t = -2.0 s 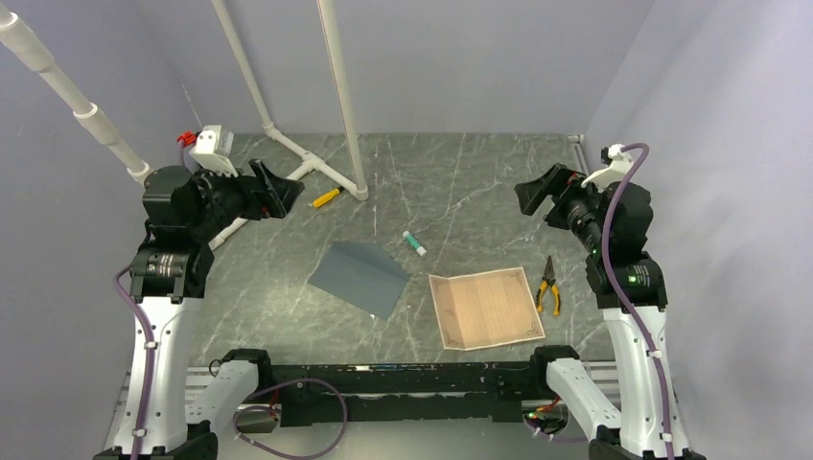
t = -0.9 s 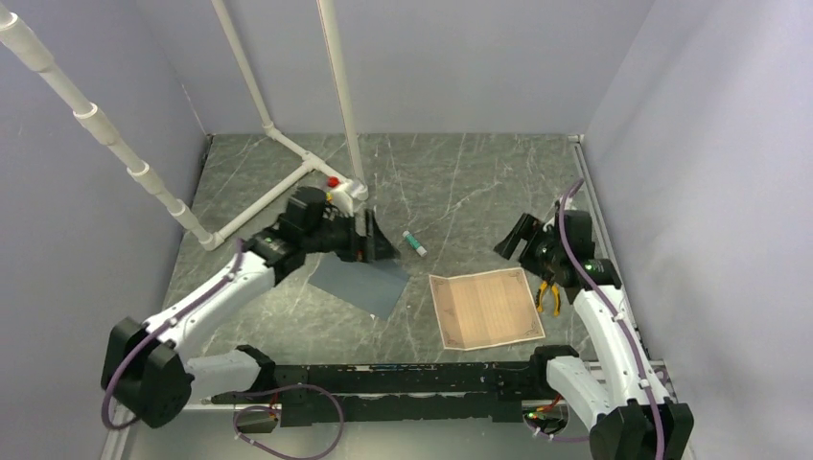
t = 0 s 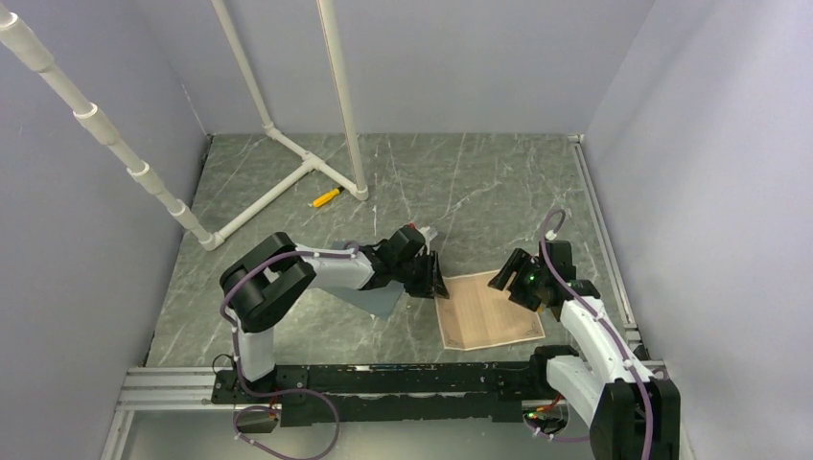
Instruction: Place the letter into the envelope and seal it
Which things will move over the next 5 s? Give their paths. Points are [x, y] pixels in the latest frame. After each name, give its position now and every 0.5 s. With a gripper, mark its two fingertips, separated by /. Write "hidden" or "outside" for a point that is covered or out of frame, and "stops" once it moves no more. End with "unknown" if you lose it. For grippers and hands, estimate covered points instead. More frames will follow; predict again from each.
tan and cream letter paper: [486, 309] [473, 297] [431, 223] [428, 213] [437, 212] [438, 211] [447, 187] [483, 172] [492, 148] [494, 146] [483, 154]
robot's left gripper: [440, 296]/[448, 296] [435, 281]/[435, 281] [405, 207]/[405, 207] [398, 196]/[398, 196] [396, 200]/[396, 200] [389, 192]/[389, 192] [379, 198]/[402, 205] [322, 182]/[356, 182] [357, 196]/[383, 186] [428, 180]/[430, 167] [442, 182]/[429, 177]
robot's right gripper: [491, 283]/[511, 296] [483, 276]/[502, 289] [474, 225]/[495, 236] [467, 218]/[485, 221] [466, 220]/[477, 216] [473, 225]/[474, 224] [477, 206]/[477, 206] [483, 178]/[483, 178] [500, 164]/[500, 164] [511, 169]/[511, 168] [503, 167]/[503, 167]

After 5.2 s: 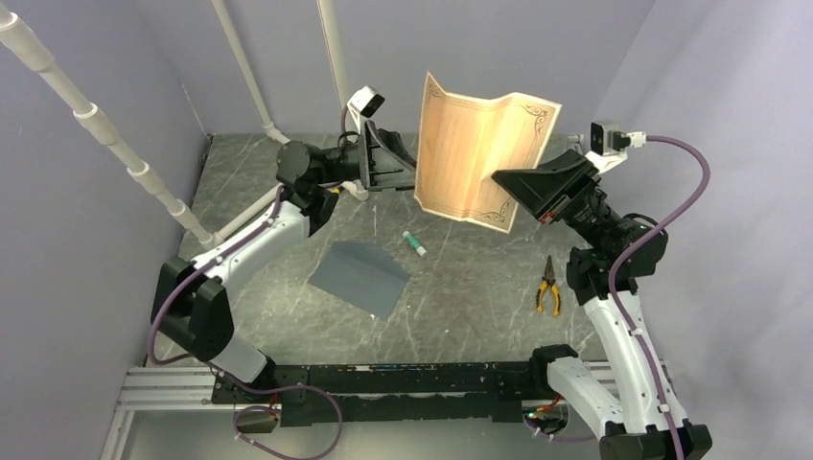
tan and cream letter paper: [480, 156] [449, 163] [424, 165] [418, 159] [412, 158] [400, 160] [395, 164] [394, 171] [402, 171] [407, 165] [413, 160]
robot's left gripper: [439, 181]/[426, 178] [427, 182]/[418, 188] [411, 181]/[420, 186] [400, 180]/[412, 193] [392, 182]/[400, 207] [373, 183]/[378, 222] [369, 182]/[384, 215] [376, 195]/[381, 238] [379, 188]/[386, 229] [405, 170]/[406, 207] [405, 168]/[410, 200]
robot's right gripper: [494, 170]/[494, 170] [454, 184]/[454, 184] [424, 180]/[424, 180] [421, 175]/[421, 175] [425, 177]/[425, 176] [422, 180]/[421, 179] [412, 173]/[412, 172] [404, 175]/[404, 174] [409, 170]/[409, 169] [418, 170]/[418, 169] [418, 164]/[418, 163]

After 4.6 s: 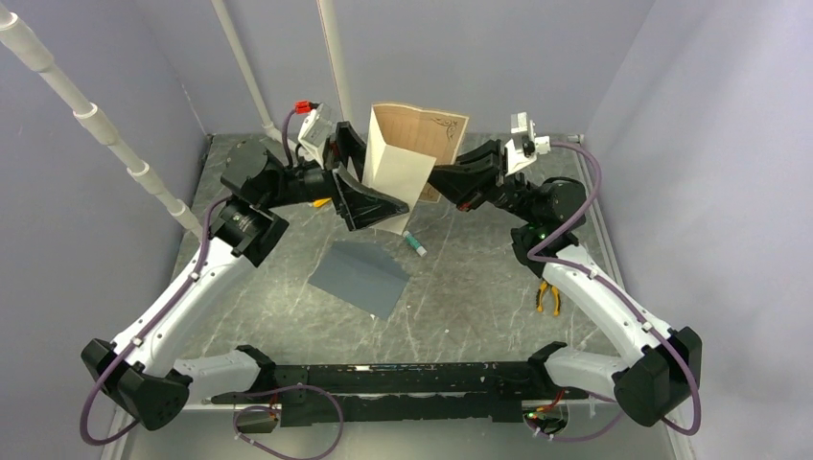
tan and cream letter paper: [408, 161] [415, 160] [450, 145] [461, 164] [453, 188] [442, 209] [443, 199] [441, 187] [438, 192] [437, 204] [438, 206]
robot's left gripper: [406, 171]/[408, 204] [408, 165]/[410, 200] [404, 184]/[399, 224] [384, 184]/[384, 230] [354, 154]/[376, 193] [381, 150]/[389, 201] [402, 167]/[397, 217] [402, 169]/[402, 199] [406, 184]/[402, 216] [403, 203]/[398, 219] [399, 216]/[398, 218]
robot's right gripper: [416, 167]/[416, 166] [423, 164]/[423, 163] [446, 141]/[446, 140] [479, 141]/[480, 140] [482, 154]/[483, 153] [458, 179]/[458, 178] [443, 182]/[443, 181] [438, 194]/[438, 193] [440, 213]/[440, 212] [442, 220]/[442, 218] [441, 220]/[441, 219]

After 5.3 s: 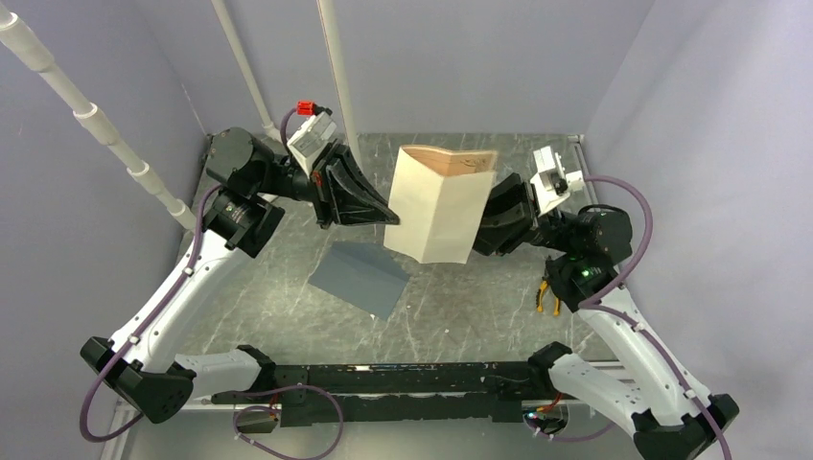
tan and cream letter paper: [441, 203] [441, 187] [437, 173] [426, 180] [421, 200] [418, 224] [415, 244] [415, 245] [414, 240] [412, 233] [406, 211]
robot's left gripper: [399, 216]/[399, 216] [406, 195]/[406, 195] [404, 189]/[404, 189] [401, 193]/[401, 193] [394, 233]/[394, 233] [391, 249]/[391, 249] [391, 251]/[391, 252] [399, 224]/[397, 249] [407, 230]/[407, 233] [399, 246]/[399, 246] [403, 232]/[403, 234]
robot's right gripper: [440, 227]/[439, 213] [470, 209]/[499, 176] [479, 189]/[512, 167] [459, 196]/[484, 167] [438, 203]/[456, 156] [417, 215]/[421, 187] [414, 225]/[414, 220] [417, 226]/[417, 225] [415, 220]/[415, 219] [415, 211]/[415, 210] [415, 212]/[415, 211]

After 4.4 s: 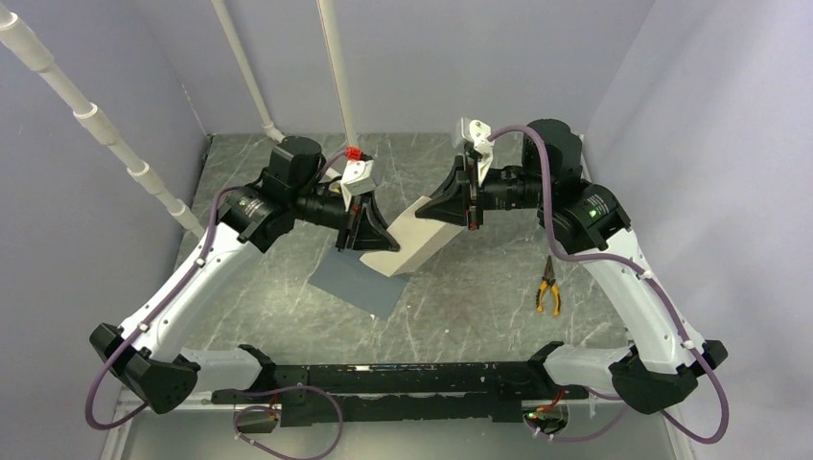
tan and cream letter paper: [413, 235] [407, 213] [401, 192] [406, 173] stops
robot's left gripper: [400, 245]/[399, 246] [403, 231]/[402, 239] [401, 206]/[401, 206] [405, 179]/[405, 179] [411, 187]/[411, 187] [408, 188]/[408, 188] [409, 189]/[409, 189] [408, 187]/[408, 187] [410, 188]/[410, 188] [408, 188]/[408, 188] [402, 185]/[408, 193]
robot's right gripper: [416, 212]/[416, 211] [415, 212]/[415, 211] [429, 203]/[454, 171] [425, 178]/[443, 175] [411, 174]/[420, 173] [411, 180]/[416, 174] [413, 180]/[414, 175] [410, 185]/[413, 179] stops

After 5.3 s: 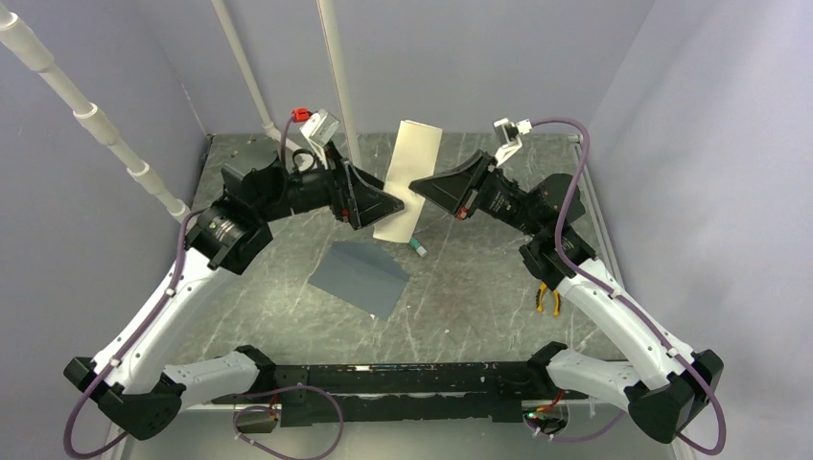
tan and cream letter paper: [408, 182] [401, 186] [399, 189] [399, 189] [401, 191] [404, 198] [404, 198] [403, 190] [405, 178] [408, 166] [412, 171]
robot's left gripper: [384, 184]/[403, 201] [397, 205]/[403, 215] [400, 222]/[400, 222] [400, 221]/[400, 222] [401, 221]/[403, 225] [404, 230]/[404, 230] [393, 249]/[393, 249] [393, 234]/[396, 250] [400, 204]/[400, 208] [398, 207]/[398, 207] [382, 204]/[382, 204]
robot's right gripper: [411, 183]/[411, 182] [403, 191]/[403, 190] [404, 197]/[406, 190] [410, 211]/[410, 206] [408, 204]/[408, 204] [410, 191]/[411, 189] [414, 180]/[414, 179] [423, 164]/[423, 164] [442, 145]/[442, 145] [449, 142]/[449, 142] [462, 168]/[485, 154]

